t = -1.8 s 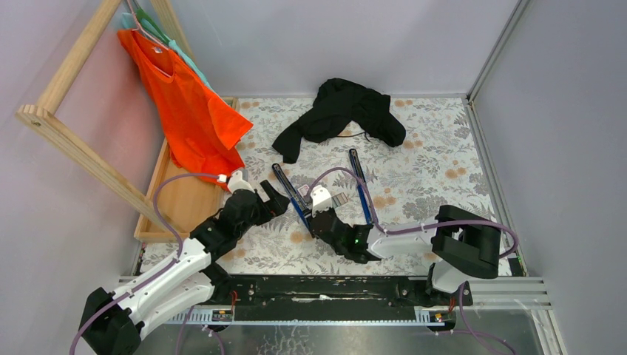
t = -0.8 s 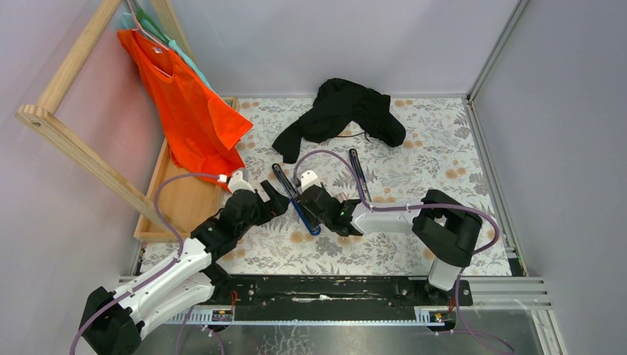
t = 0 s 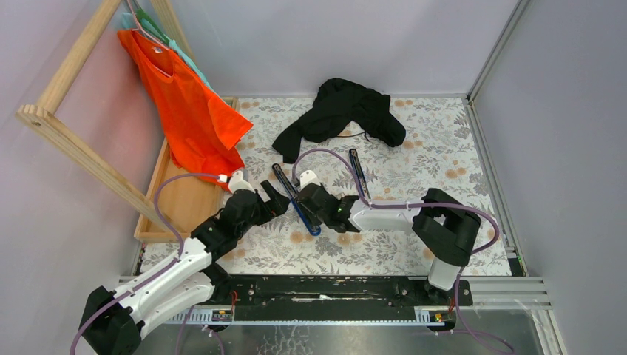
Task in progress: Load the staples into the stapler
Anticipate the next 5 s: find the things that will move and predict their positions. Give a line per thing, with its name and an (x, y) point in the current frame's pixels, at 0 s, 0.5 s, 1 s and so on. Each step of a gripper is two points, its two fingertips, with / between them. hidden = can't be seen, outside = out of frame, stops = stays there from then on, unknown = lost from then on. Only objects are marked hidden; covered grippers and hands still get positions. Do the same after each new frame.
silver staple strip: hidden hidden (330, 203) (332, 202) (332, 202) (332, 199) (329, 187) (321, 180) (314, 176) stops
robot's left gripper: (267, 209)/(288, 199) (268, 209)/(289, 200) (273, 208)/(294, 200) (275, 208)/(296, 201) (276, 208)/(297, 201) (280, 204)/(300, 198) (284, 198)/(302, 194) (298, 187)/(310, 188) (309, 183)/(313, 185) (314, 180)/(315, 182) (315, 181)/(314, 182)
robot's right gripper: (308, 214)/(319, 207) (313, 215)/(325, 207) (334, 198)/(340, 195) (338, 199)/(341, 197) (339, 199)/(339, 199) (341, 196)/(341, 196) (336, 183)/(336, 183) (324, 178)/(324, 178) (315, 174)/(315, 174) stops

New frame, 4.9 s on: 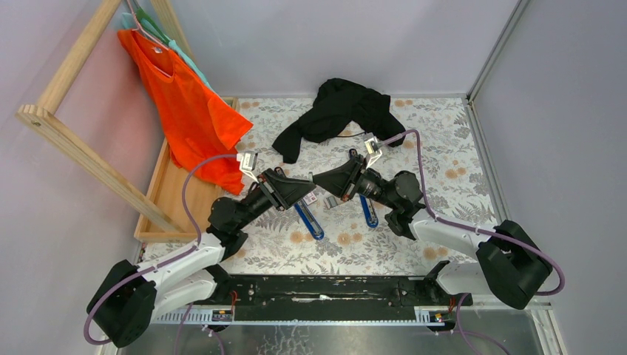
silver staple strip: (311, 177) (311, 179) (305, 180) (308, 190) (311, 195) (312, 198) (312, 198) (312, 198) (312, 199) (309, 202) hidden
robot's left gripper: (315, 181)/(315, 182) (314, 182)/(314, 182) (309, 185)/(310, 186) (307, 193)/(308, 194) (309, 202)/(311, 204) (310, 204)/(312, 206) (310, 204)/(312, 206) (311, 205)/(312, 207) (304, 198)/(311, 206) (272, 187)/(294, 190) (264, 201)/(288, 196)
robot's right gripper: (312, 177)/(312, 177) (312, 177)/(312, 177) (321, 181)/(324, 175) (314, 190)/(315, 174) (315, 200)/(311, 183) (315, 203)/(311, 190) (313, 203)/(310, 194) (312, 201)/(311, 197) (312, 200)/(311, 197) (308, 199)/(309, 197) (310, 207)/(312, 205)

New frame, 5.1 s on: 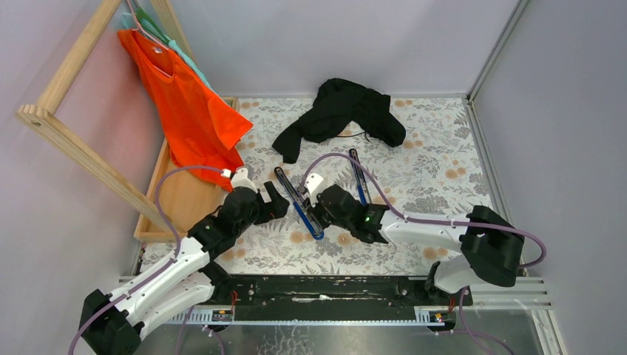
robot's left gripper: (265, 207)/(288, 202) (266, 208)/(289, 201) (266, 208)/(288, 200) (266, 209)/(288, 200) (267, 209)/(289, 200) (268, 208)/(289, 200) (272, 210)/(294, 203) (277, 212)/(299, 206) stops
robot's right gripper: (308, 211)/(310, 209) (306, 211)/(308, 209) (308, 214)/(310, 212) (309, 213)/(311, 212) (309, 215)/(313, 212) (312, 216)/(321, 209) (330, 194)/(338, 190) (334, 198)/(338, 196) stops

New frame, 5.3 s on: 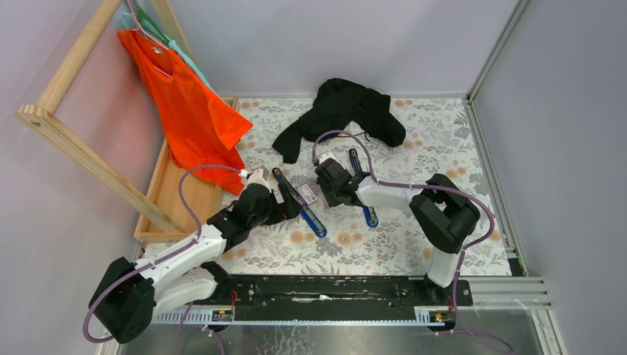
robot's right gripper: (330, 199)/(334, 197) (328, 199)/(332, 197) (328, 199)/(332, 196) (329, 198)/(332, 196) (329, 196)/(333, 195) (330, 198)/(334, 196) (331, 200)/(335, 199) (331, 199)/(333, 198) (330, 197)/(333, 196) (339, 194)/(341, 193) (362, 191)/(364, 190)

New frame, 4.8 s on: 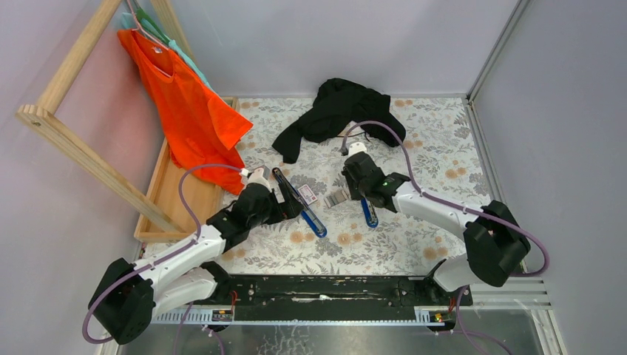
robot's right gripper: (353, 188)/(355, 187) (366, 195)/(369, 194) (368, 199)/(371, 198) (368, 202)/(370, 201) (368, 202)/(371, 202) (369, 203)/(372, 202) (369, 204)/(371, 203) (367, 204)/(374, 202) (368, 192)/(378, 190) (367, 195)/(378, 193) (370, 203)/(382, 201)

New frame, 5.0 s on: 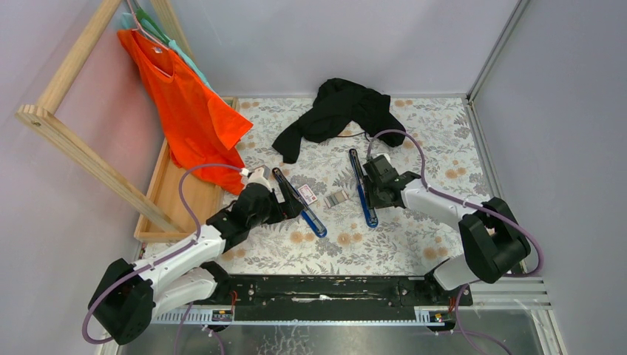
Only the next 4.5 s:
silver staple strip: (337, 197) (337, 197) (337, 197) (337, 197) (337, 197) (337, 197) (334, 194) (328, 181) (321, 173) (318, 173)
robot's left gripper: (282, 211)/(303, 205) (284, 210)/(305, 204) (286, 209)/(307, 204) (287, 208)/(307, 203) (287, 208)/(308, 203) (287, 208)/(308, 203) (288, 206)/(309, 201) (292, 195)/(307, 191) (307, 185)/(312, 185) (312, 179)/(313, 179)
robot's right gripper: (370, 204)/(383, 202) (371, 208)/(383, 206) (348, 198)/(355, 196) (338, 196)/(340, 195) (335, 197)/(337, 196) (336, 197)/(336, 197) (335, 191)/(335, 191) (331, 178)/(331, 178) (323, 169)/(323, 169) (319, 167)/(319, 167)

